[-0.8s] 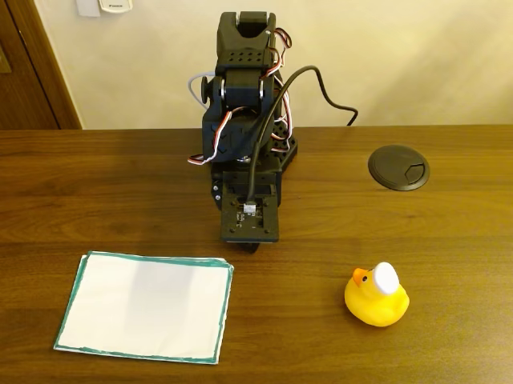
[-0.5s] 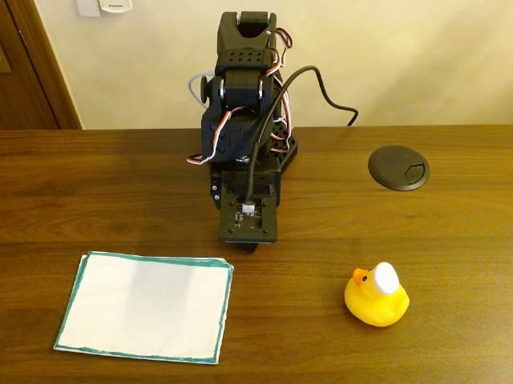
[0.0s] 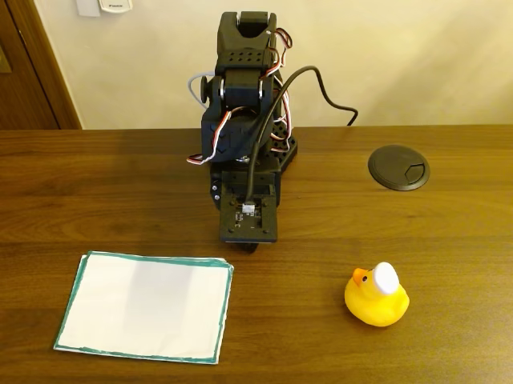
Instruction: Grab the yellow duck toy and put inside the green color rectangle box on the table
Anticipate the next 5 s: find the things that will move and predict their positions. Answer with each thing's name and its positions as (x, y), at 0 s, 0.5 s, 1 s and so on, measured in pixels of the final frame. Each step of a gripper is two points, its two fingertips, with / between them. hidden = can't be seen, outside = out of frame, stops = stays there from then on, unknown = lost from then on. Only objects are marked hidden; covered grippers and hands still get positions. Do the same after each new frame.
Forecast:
yellow rubber duck with white hat: (377, 296) (377, 296) (377, 296) (377, 296) (377, 296) (377, 296) (377, 296) (366, 266) (297, 277) (228, 289) (159, 301)
gripper: (248, 252)/(248, 252) (248, 252)/(248, 252) (243, 246)/(199, 243) (252, 231)/(196, 234) (347, 209)/(313, 239) (378, 238)/(357, 276) (396, 264)/(377, 296) (373, 253)/(368, 259) (240, 252)/(233, 256) (170, 289)/(162, 291) (188, 294)/(121, 313)

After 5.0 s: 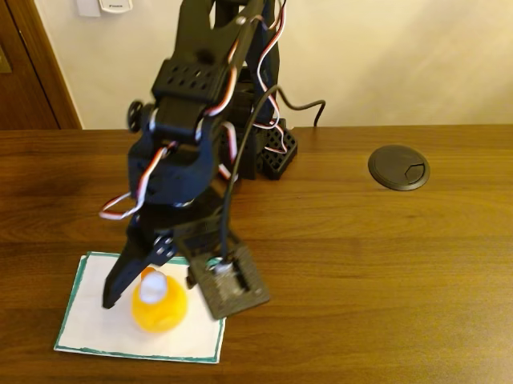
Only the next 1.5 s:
gripper: (188, 294)/(121, 313) (264, 259)/(262, 259) (235, 241)/(235, 241) (234, 242)/(234, 242)

